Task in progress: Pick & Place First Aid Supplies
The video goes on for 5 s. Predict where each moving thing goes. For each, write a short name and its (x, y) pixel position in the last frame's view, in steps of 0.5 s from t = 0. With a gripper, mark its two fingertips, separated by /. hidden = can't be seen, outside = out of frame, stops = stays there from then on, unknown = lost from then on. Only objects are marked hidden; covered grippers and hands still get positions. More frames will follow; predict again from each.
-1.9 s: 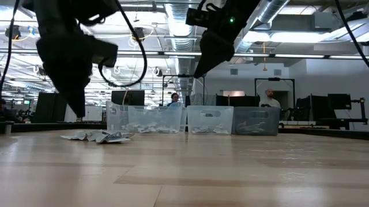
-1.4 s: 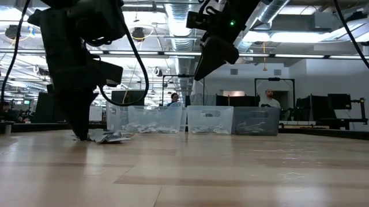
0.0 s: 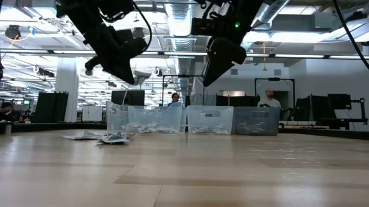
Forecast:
small white sachet: (140, 77) (132, 127) stops
robot's left gripper: (132, 82)/(133, 82) (131, 86)/(135, 85) (132, 87)/(136, 85) (109, 83)/(112, 79) (90, 97)/(92, 94) (79, 125)/(80, 126) (75, 137)/(75, 139) (78, 137)/(78, 137) (96, 113)/(96, 113) (95, 93)/(95, 93) (86, 99)/(86, 99)
robot's right gripper: (205, 85)/(205, 83) (207, 86)/(207, 84) (207, 85)/(207, 83) (232, 55)/(234, 54) (252, 40)/(254, 42) (255, 42)/(255, 44) (257, 36)/(255, 40) (277, 6)/(274, 11) outside (297, 32)/(292, 38) (290, 61)/(286, 66)

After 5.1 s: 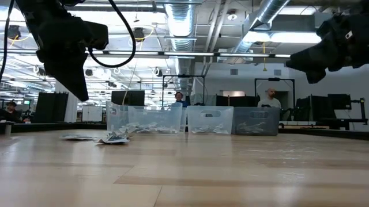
flat white packet: (78, 137) (78, 137) (84, 137) (104, 120) (125, 102) (145, 85) (142, 101) (140, 116) (138, 129) stops
robot's left gripper: (86, 99)/(86, 99) (75, 125)/(78, 129) (67, 143)/(71, 145) (97, 103)/(97, 103) (140, 69)/(140, 69) (140, 85)/(140, 85) (140, 86)/(141, 86) (142, 88)/(147, 85) (145, 77)/(144, 70) (114, 87)/(106, 82) (106, 115)/(99, 115)

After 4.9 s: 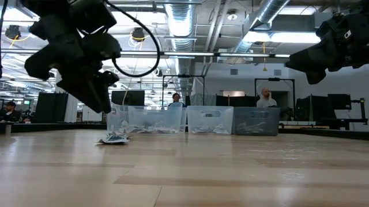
crinkled white packet: (119, 136) (118, 135) (119, 135) (121, 129) (131, 111) (138, 107) (144, 103) (148, 121) (149, 128) stops
robot's left gripper: (108, 111)/(100, 111) (112, 128)/(103, 132) (111, 139)/(103, 143) (105, 138)/(105, 138) (122, 108)/(122, 109) (135, 98)/(134, 99) (143, 90)/(143, 91) (144, 87)/(143, 92) (145, 86)/(144, 91) (151, 80)/(149, 80) (145, 85)/(143, 84)

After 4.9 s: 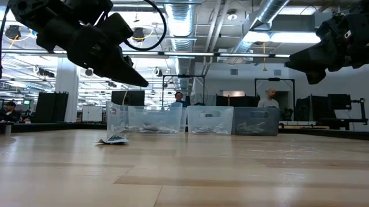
white packet with dark print: (112, 139) (112, 139) (112, 139) (112, 139) (114, 139) (117, 138) (121, 132) (135, 103) (137, 90) (137, 80) (138, 75)
robot's left gripper: (147, 84)/(144, 83) (126, 101)/(121, 98) (124, 118)/(117, 117) (127, 127)/(121, 125) (124, 148)/(118, 148) (120, 149)/(119, 149) (120, 149)/(120, 149) (139, 102)/(139, 102) (144, 94)/(144, 94) (146, 62)/(146, 62) (137, 74)/(137, 74)

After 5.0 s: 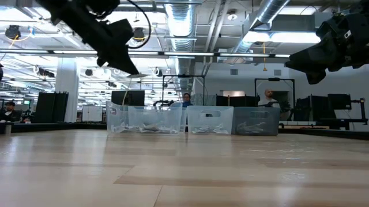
white packet with dark print: (138, 75) (144, 78) (142, 99) (142, 99) (140, 122) (140, 126) stops
robot's left gripper: (137, 74)/(137, 74) (142, 75)/(142, 75) (141, 97)/(141, 97) (142, 97)/(142, 97) (143, 95)/(145, 95) (146, 56)/(148, 53) (137, 5)/outside outside (94, 16)/(91, 10) (99, 46)/(96, 41) (93, 54)/(89, 49)

